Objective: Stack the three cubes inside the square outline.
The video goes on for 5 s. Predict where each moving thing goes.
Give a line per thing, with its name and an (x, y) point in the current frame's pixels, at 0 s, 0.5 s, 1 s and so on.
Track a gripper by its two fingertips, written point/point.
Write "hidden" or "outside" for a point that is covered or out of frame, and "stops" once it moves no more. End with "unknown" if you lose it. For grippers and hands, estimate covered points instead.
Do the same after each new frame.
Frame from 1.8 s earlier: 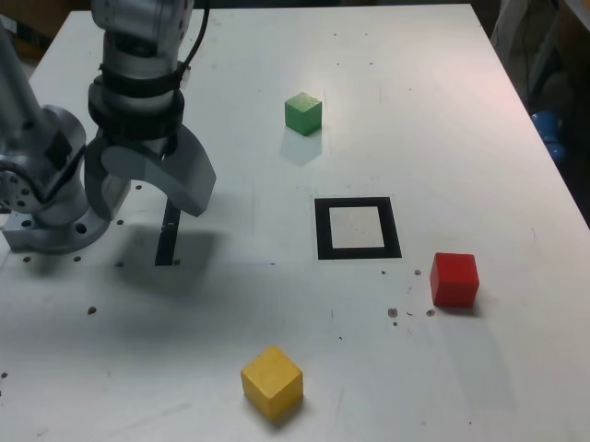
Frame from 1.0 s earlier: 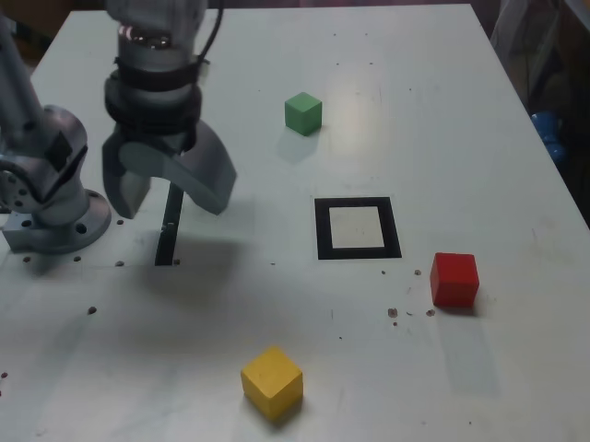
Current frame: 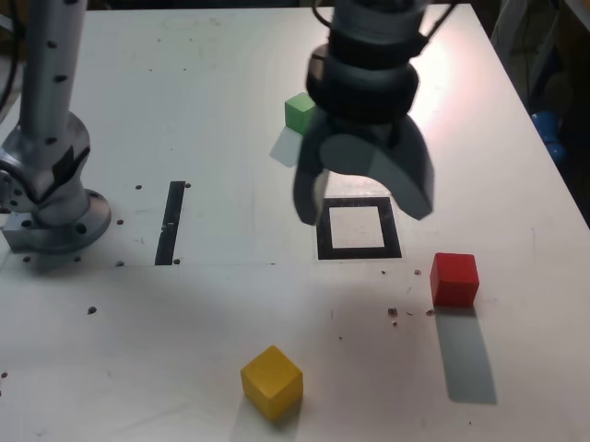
red cube: (454, 280) (454, 280) (454, 280) (452, 279) (438, 277) (392, 232) (357, 201) (354, 207) (356, 214) stops
gripper: (413, 232)/(320, 207) (482, 276)/(391, 252) (491, 299)/(416, 277) (453, 288)/(424, 280) (451, 289)/(422, 281) (401, 232)/(372, 224) (365, 213)/(338, 208) (364, 218)/(338, 213) (413, 229)/(336, 214) (397, 210)/(316, 195) (356, 255)/(274, 215)

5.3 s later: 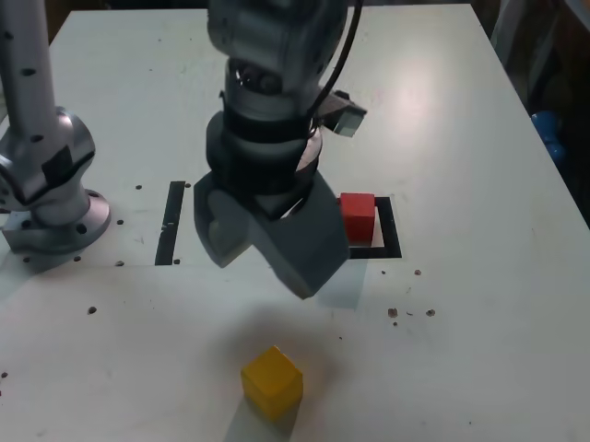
yellow cube: (272, 382) (272, 382) (272, 382) (270, 381) (272, 350) (323, 211) (346, 170) (353, 176) (360, 186) (366, 191) (368, 192)
gripper: (321, 308)/(243, 252) (302, 399)/(231, 326) (292, 421)/(237, 360) (268, 399)/(244, 373) (267, 391)/(243, 366) (339, 231)/(308, 219) (360, 181)/(330, 176) (366, 198)/(337, 191) (377, 207)/(341, 198) (421, 217)/(339, 196) (372, 163)/(292, 147)

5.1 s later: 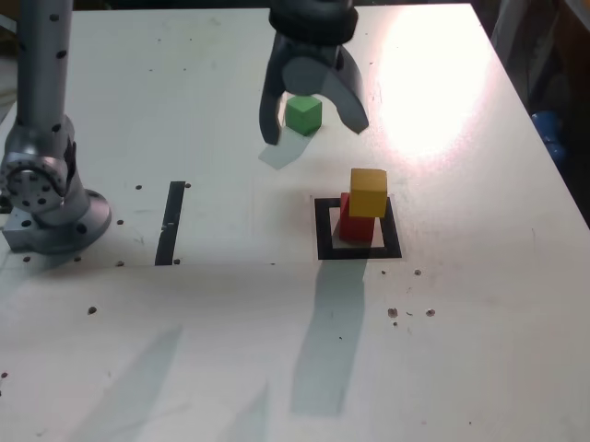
green cube: (303, 113) (303, 113) (303, 113) (303, 113) (302, 114) (300, 114) (298, 115) (303, 103) (313, 92) (341, 125) (357, 153)
gripper: (358, 150)/(279, 133) (323, 114)/(252, 96) (314, 98)/(252, 69) (323, 107)/(270, 72) (326, 132)/(278, 98) (303, 134)/(283, 120) (301, 134)/(283, 122) (311, 124)/(292, 112) (324, 115)/(300, 104) (356, 150)/(328, 141) (370, 177)/(342, 168)

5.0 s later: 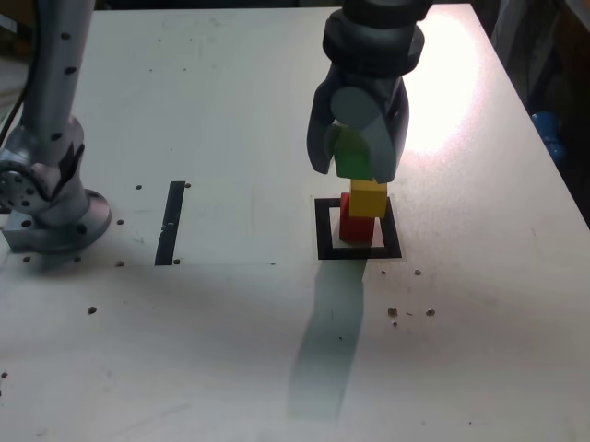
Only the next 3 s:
green cube: (357, 153) (366, 157) (369, 162) (373, 166) stops
gripper: (370, 177)/(342, 168) (399, 187)/(350, 171) (432, 198)/(348, 170) (380, 164)/(295, 139) (294, 195)/(213, 170) (240, 229)/(162, 205) (221, 237)/(144, 214)

